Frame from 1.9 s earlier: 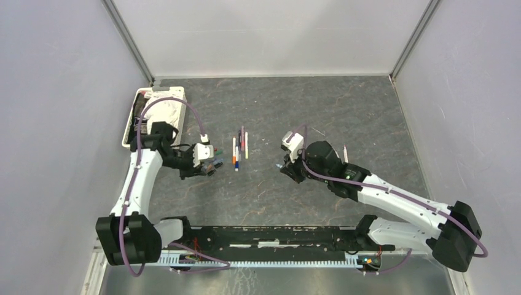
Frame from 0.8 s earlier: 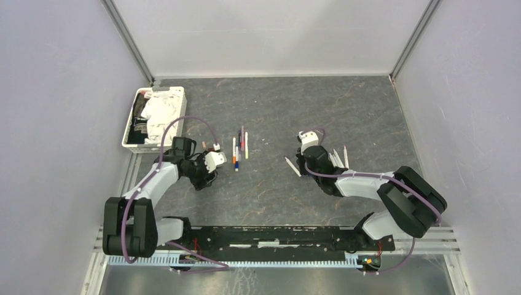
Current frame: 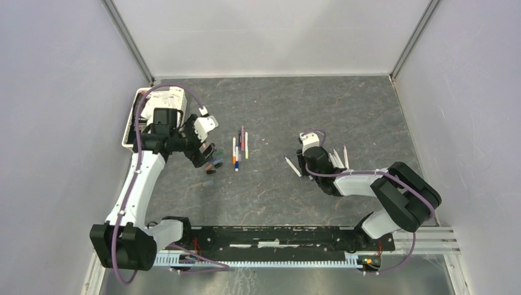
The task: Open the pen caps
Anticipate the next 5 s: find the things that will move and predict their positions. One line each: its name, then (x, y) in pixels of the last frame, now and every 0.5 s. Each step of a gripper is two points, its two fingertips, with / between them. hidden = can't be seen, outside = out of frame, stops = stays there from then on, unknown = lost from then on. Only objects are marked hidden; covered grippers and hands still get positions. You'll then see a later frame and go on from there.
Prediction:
white and pale yellow marker: (247, 145) (247, 145) (247, 145) (246, 145) (246, 146) (245, 146) (243, 146) (243, 146) (243, 145) (244, 137) (244, 129)
pale yellow cap: (247, 155) (247, 155) (247, 155) (246, 155) (246, 155) (245, 155) (245, 155) (245, 155) (245, 154) (246, 148) (248, 142)
robot's left gripper: (202, 138)/(213, 157) (189, 130)/(205, 148) (182, 124)/(202, 137) (181, 124)/(201, 137) (181, 127)/(201, 141) (181, 127)/(201, 141) (181, 127)/(201, 141) (181, 128)/(201, 141) (181, 128)/(201, 142) (182, 129)/(202, 142) (189, 134)/(207, 147)
robot's right gripper: (300, 161)/(305, 160) (285, 143)/(297, 139) (246, 136)/(253, 132) (247, 145)/(253, 142) (249, 144)/(254, 141) (245, 137)/(249, 136) (247, 143)/(250, 142) (246, 134)/(249, 133) (243, 144)/(246, 142) (247, 145)/(249, 145) (253, 140)/(253, 140)

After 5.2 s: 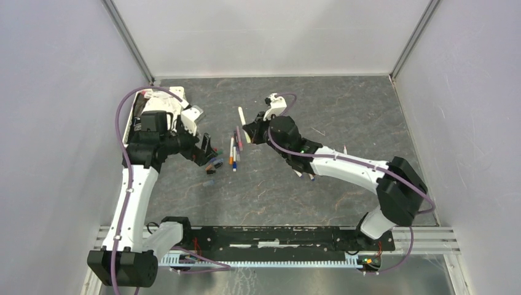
white and pale yellow marker: (244, 125) (223, 132) (225, 130) (224, 141) (222, 162) hidden hidden hidden (226, 173) (230, 173) (255, 177)
pale yellow cap: (248, 139) (226, 146) (224, 144) (219, 151) (213, 165) hidden hidden hidden hidden hidden hidden
robot's left gripper: (200, 140)/(217, 153) (217, 140)/(228, 150) (223, 147)/(227, 150) (222, 154)/(222, 154) (209, 169)/(209, 169) (206, 170)/(206, 170) (206, 171)/(206, 171) (210, 168)/(208, 177) (211, 170)/(211, 173) (211, 172)/(210, 175) (199, 163)/(199, 163)
robot's right gripper: (245, 126)/(245, 126) (224, 134)/(224, 134) (225, 134)/(225, 134) (225, 138)/(231, 136) (228, 113)/(240, 108) (221, 169)/(229, 165) (220, 176)/(220, 176) (221, 177)/(221, 177) (216, 176)/(218, 174) (215, 175)/(215, 175) (251, 180)/(251, 180)

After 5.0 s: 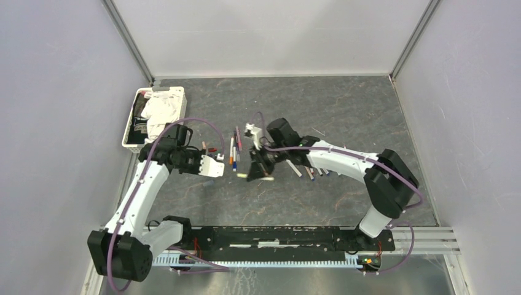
white and pale yellow marker: (256, 177) (247, 177) (238, 177) (229, 176) (227, 176) (262, 185) (283, 173) (298, 162) (300, 166) stops
robot's left gripper: (200, 164)/(200, 164) (212, 160)/(210, 175) (217, 172)/(216, 176) (215, 173)/(215, 175) (214, 173)/(214, 175) (197, 165)/(196, 167) (207, 172)/(207, 174) (212, 170)/(213, 174) (213, 166)/(215, 174) (211, 142)/(219, 159) (198, 132)/(212, 146)
robot's right gripper: (248, 179)/(248, 179) (253, 179)/(253, 179) (215, 174)/(215, 174) (219, 177)/(219, 176) (220, 177)/(220, 177) (253, 183)/(253, 183) (281, 170)/(281, 169) (296, 158)/(297, 158) (298, 162)/(298, 161) (297, 162)/(301, 161) (289, 150)/(296, 148)

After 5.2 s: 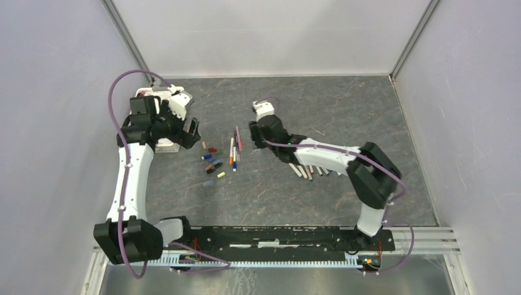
pink pen: (239, 138) hidden hidden hidden (240, 124) (228, 133) (225, 133) (226, 130) (227, 130) hidden hidden
robot's left gripper: (182, 125)/(200, 137) (183, 125)/(201, 135) (183, 127)/(201, 138) (185, 130)/(203, 141) (193, 136)/(209, 147) (217, 142)/(229, 155) (220, 142)/(232, 153) (226, 144)/(232, 149) (231, 148)/(231, 148) (217, 155)/(217, 155) (205, 161)/(205, 161)
robot's right gripper: (253, 136)/(261, 133) (236, 137)/(239, 136) (239, 138)/(242, 137) (245, 138)/(245, 138) (244, 128)/(244, 128) (232, 144)/(232, 144) (228, 140)/(228, 140) (227, 138)/(227, 138) (225, 136)/(225, 136) (231, 118)/(241, 117) (219, 145)/(226, 142)

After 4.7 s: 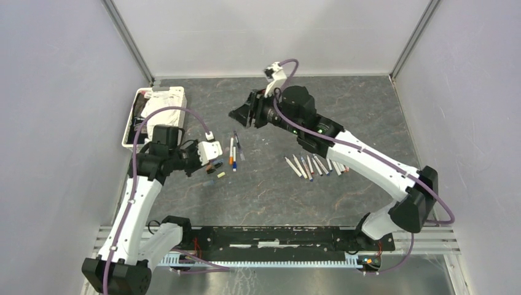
pale yellow cap: (221, 174) (221, 174) hidden hidden hidden hidden (221, 174) (221, 175) (227, 177) (233, 179) (233, 179)
robot's left gripper: (209, 161)/(209, 161) (205, 162)/(205, 162) (207, 163)/(207, 163) (208, 158)/(206, 170) (209, 166)/(209, 167) (208, 160)/(207, 161) (207, 160)/(207, 161) (212, 170)/(213, 176) (214, 144)/(221, 163) (213, 137)/(222, 156) (203, 132)/(215, 149)
robot's right gripper: (230, 114)/(239, 111) (219, 157)/(225, 154) (212, 169)/(215, 167) (216, 169)/(216, 169) (215, 171)/(215, 171) (241, 173)/(241, 173) (286, 163)/(286, 163) (315, 156)/(315, 156) (325, 156)/(325, 156) (322, 158)/(326, 157) (314, 145)/(320, 144)

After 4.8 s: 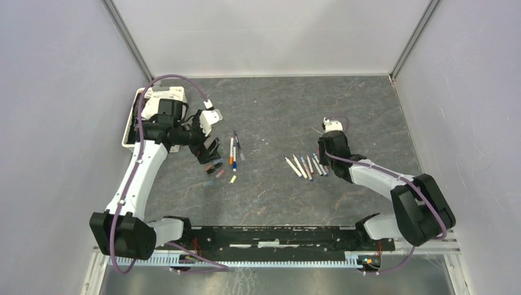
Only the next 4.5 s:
dark pen with clear cap: (239, 145) (239, 145) (239, 145) (239, 145) hidden (230, 125) (220, 129) hidden hidden hidden
robot's left gripper: (210, 137)/(220, 155) (181, 124)/(198, 136) (177, 125)/(195, 136) (181, 131)/(198, 141) (190, 141)/(205, 151) (215, 145)/(225, 157) (223, 143)/(229, 153) (225, 151)/(225, 151) (209, 162)/(209, 162) (202, 165)/(202, 165)
robot's right gripper: (321, 155)/(326, 154) (262, 134)/(268, 132) (237, 146)/(242, 143) (239, 147)/(243, 145) (247, 143)/(247, 143) (234, 132)/(234, 132) (222, 137)/(222, 137) (223, 137)/(227, 136) (231, 119)/(240, 117) (219, 161)/(225, 156)

